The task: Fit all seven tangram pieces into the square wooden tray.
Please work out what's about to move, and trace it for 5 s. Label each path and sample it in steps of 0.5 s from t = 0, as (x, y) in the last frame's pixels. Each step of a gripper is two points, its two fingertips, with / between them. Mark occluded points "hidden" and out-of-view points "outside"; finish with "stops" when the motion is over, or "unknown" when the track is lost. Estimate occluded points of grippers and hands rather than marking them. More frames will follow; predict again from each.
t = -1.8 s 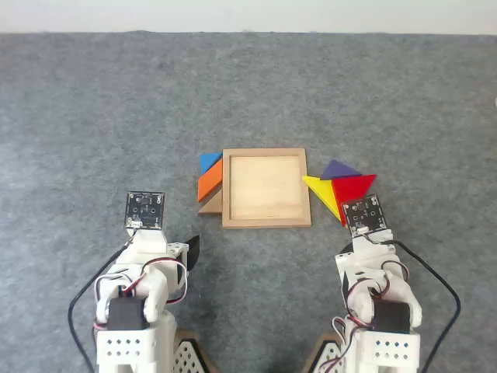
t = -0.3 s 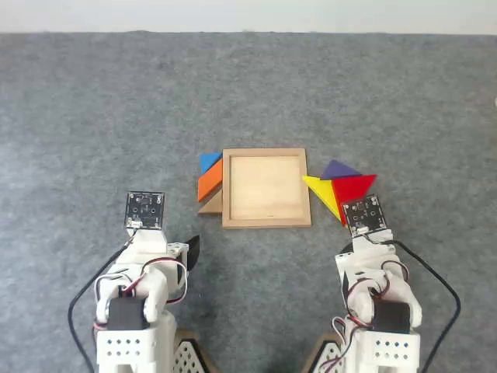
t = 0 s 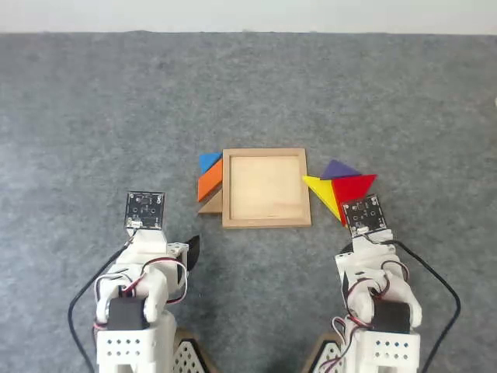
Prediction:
right gripper: (349, 244)/(363, 241) (349, 244)/(363, 241) (349, 244)/(363, 241) (349, 244)/(363, 241) (349, 244)/(363, 241) (349, 244)/(363, 241) (349, 244)/(363, 241) (349, 246)/(362, 241) (353, 216)/(365, 211) (356, 177)/(369, 174) (350, 165)/(363, 166)

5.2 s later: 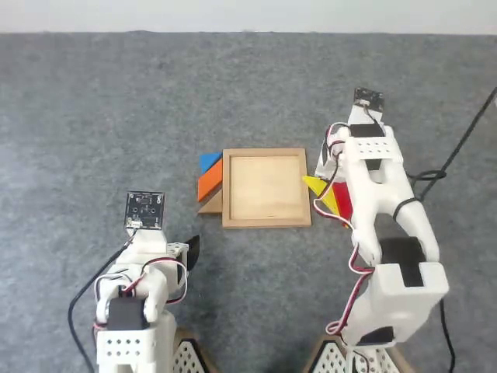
red large triangle: (350, 194) (351, 193) (351, 193) (351, 193) (359, 193) (373, 192) (375, 191) stops
yellow large triangle: (332, 193) (332, 193) (332, 193) hidden hidden hidden (339, 185) stops
right gripper: (345, 168)/(357, 170) (346, 166)/(358, 169) (333, 166)/(346, 164) (312, 200)/(321, 192) (325, 201)/(333, 192) (340, 195)/(348, 186) (340, 191)/(349, 182) (354, 182)/(365, 177) (365, 177)/(377, 175) (368, 176)/(380, 175) (377, 173)/(390, 174)

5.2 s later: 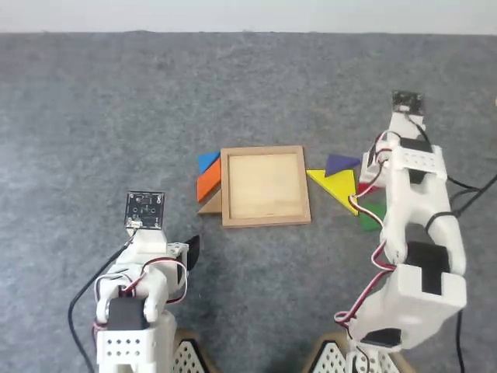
red large triangle: (377, 187) (380, 180) (380, 175) (385, 170) (400, 167) (416, 165) (417, 164) (417, 164) (417, 164) (413, 162) (402, 159)
right gripper: (382, 171)/(394, 173) (380, 160)/(392, 166) (378, 155)/(389, 164) (384, 152)/(395, 163) (393, 158)/(408, 170) (405, 160)/(423, 173) (411, 149)/(426, 164) (406, 150)/(425, 167) (412, 150)/(429, 167) (410, 151)/(428, 167) (402, 154)/(422, 166)

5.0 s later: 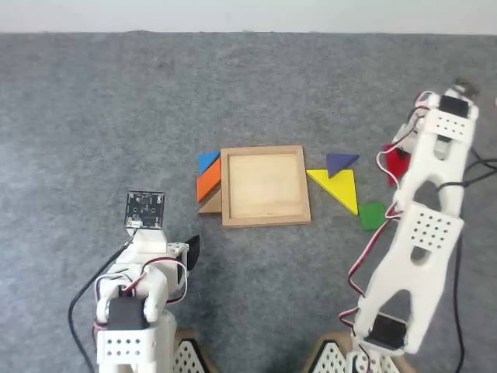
red large triangle: (402, 159) hidden hidden (402, 170) (424, 172) (388, 176) (376, 177) (374, 177) (373, 177) (371, 177) (366, 173)
yellow large triangle: (339, 185) (339, 185) (339, 185) (339, 185) (339, 185) (339, 185) (339, 185) (338, 185) (337, 185) (332, 183) (319, 177)
purple triangle: (339, 162) (339, 162) (339, 162) (339, 162) (339, 162) (335, 160) (334, 160) (334, 160) (334, 160) (332, 159) (328, 159)
orange parallelogram: (209, 180) (209, 180) (209, 180) (209, 180) (209, 180) (209, 180) (209, 180) (209, 180) (209, 180) (206, 182) (200, 186)
right gripper: (402, 154)/(422, 166) (374, 145)/(398, 152) (376, 153)/(404, 159) (378, 162)/(410, 166) (402, 166)/(434, 165) (362, 156)/(390, 150) (358, 166)/(381, 153) (364, 181)/(384, 162) (357, 184)/(381, 167) (351, 179)/(379, 167) (343, 173)/(372, 162)

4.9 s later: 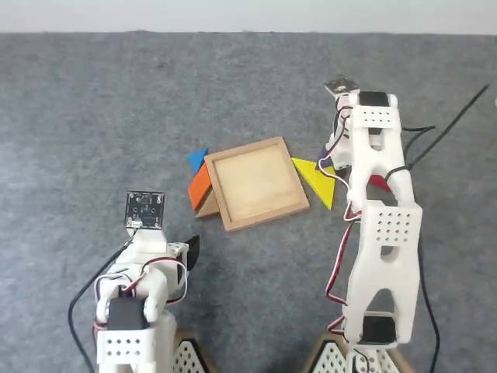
red large triangle: (365, 173) (368, 173) (368, 173) (369, 171) (374, 165) hidden hidden (363, 152) (366, 156) (364, 171) (366, 179)
purple triangle: (328, 159) (328, 159) (328, 159) (326, 156) (315, 142) stops
right gripper: (342, 173)/(371, 162) (346, 173)/(373, 162) (348, 173)/(374, 162) (349, 172)/(376, 162) (353, 169)/(381, 160) (348, 158)/(375, 156) (343, 147)/(370, 152) (346, 146)/(371, 153) (349, 149)/(374, 155) (341, 159)/(372, 159) (348, 164)/(377, 159)

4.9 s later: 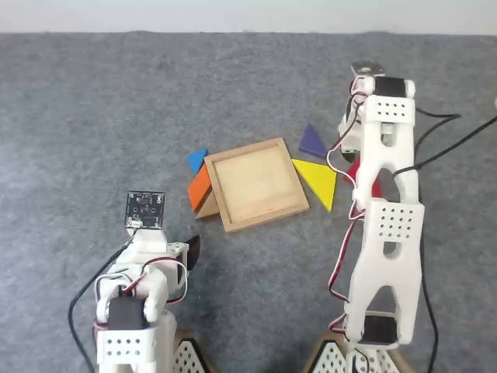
red large triangle: (367, 179) (365, 180) (363, 180) (361, 178) (359, 176) (352, 170) (303, 165) (239, 170) (235, 174) stops
yellow large triangle: (320, 180) (320, 179) (319, 178) (315, 175) (312, 173) stops
right gripper: (349, 161)/(377, 158) (345, 174)/(374, 164) (342, 184)/(370, 169) (341, 178)/(368, 167) (340, 172)/(367, 165) (333, 166)/(360, 159) (297, 167)/(317, 155) (263, 176)/(271, 157) (271, 179)/(277, 159) (269, 187)/(276, 166) (267, 194)/(275, 171)

